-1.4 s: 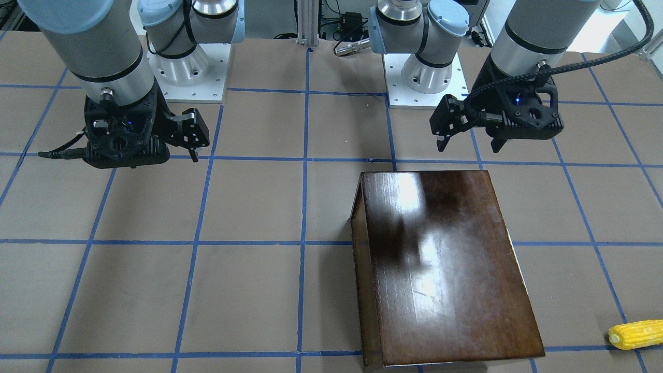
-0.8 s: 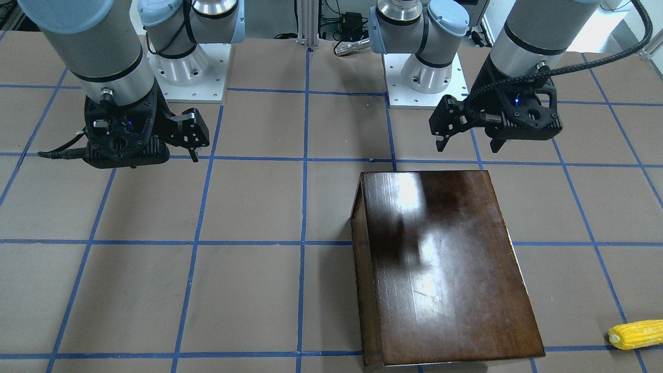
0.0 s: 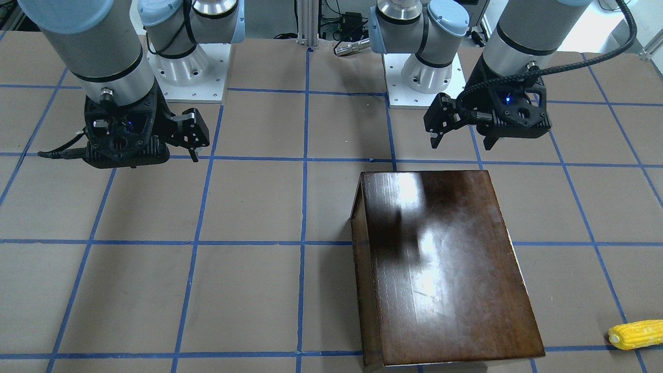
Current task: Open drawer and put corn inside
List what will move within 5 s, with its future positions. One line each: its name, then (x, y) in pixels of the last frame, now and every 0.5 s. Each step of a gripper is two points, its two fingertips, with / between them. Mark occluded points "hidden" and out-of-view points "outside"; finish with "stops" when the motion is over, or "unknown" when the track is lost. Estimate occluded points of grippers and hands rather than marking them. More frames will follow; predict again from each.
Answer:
robot's left gripper: (483, 147)/(435, 145) (483, 151)/(435, 149) (488, 150)/(439, 149) (496, 151)/(446, 150) (507, 158)/(457, 156) (539, 194)/(493, 191) (574, 227)/(534, 223) (566, 252)/(531, 245) (550, 259)/(519, 251) (543, 262)/(513, 255) (539, 263)/(510, 255)

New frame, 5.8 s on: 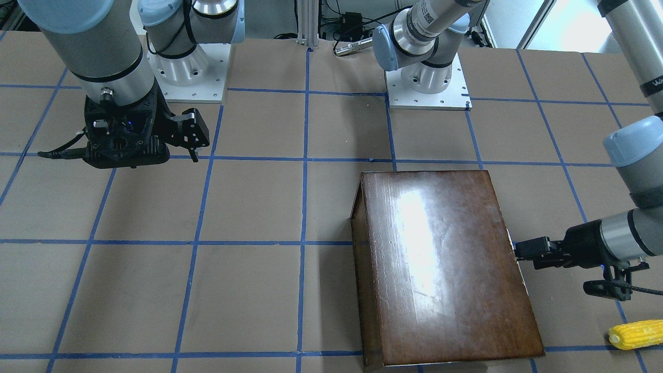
wooden drawer: hidden hidden hidden hidden hidden (519, 259) (526, 260) (531, 261) (535, 261) (539, 261) (542, 261)
robot's left gripper: (531, 264)/(504, 258) (529, 263)/(502, 259) (529, 264)/(502, 259) (535, 263)/(506, 258) (541, 262)/(511, 257) (546, 260)/(516, 256) (556, 257)/(526, 254) (565, 255)/(536, 253) (574, 253)/(544, 251) (583, 251)/(554, 250) (589, 250)/(561, 249)

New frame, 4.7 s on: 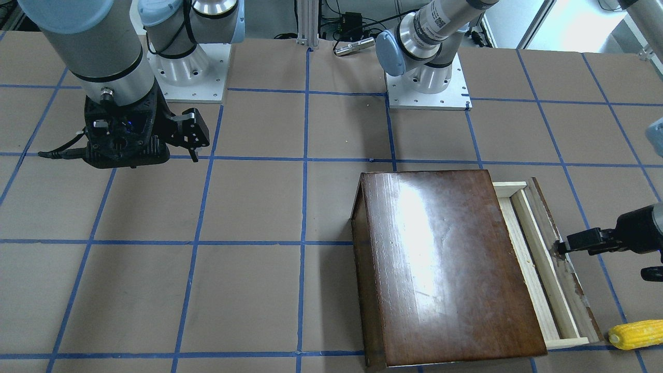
robot's left gripper: (586, 251)/(557, 250) (592, 249)/(563, 249) (612, 249)/(581, 249) (649, 262)/(610, 255) outside/(635, 270) outside/(643, 282) outside/(642, 300) (656, 346)/(635, 305) (642, 348)/(624, 308) (641, 345)/(626, 313) (645, 334)/(638, 322)

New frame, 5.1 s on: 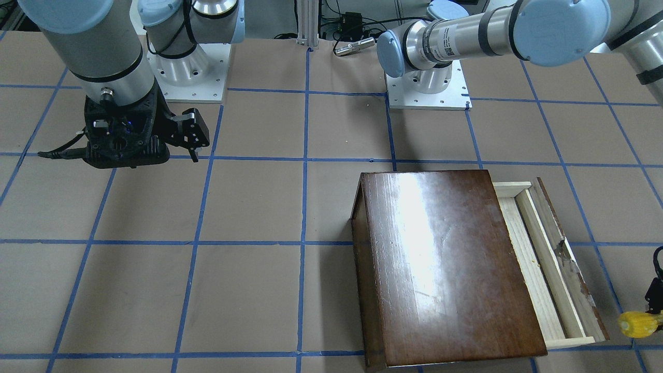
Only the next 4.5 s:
yellow corn cob: (644, 323) (654, 310) (652, 293) (623, 268) (589, 260) (560, 258) (545, 267) (535, 273) stops
robot's left gripper: (648, 330)/(641, 318) outside/(657, 301) outside/(655, 285) (629, 279)/(615, 276) (578, 270)/(566, 271) (563, 265)/(552, 266) (572, 263)/(543, 266) (584, 256)/(544, 259) (567, 233)/(519, 234) (522, 187)/(471, 188)

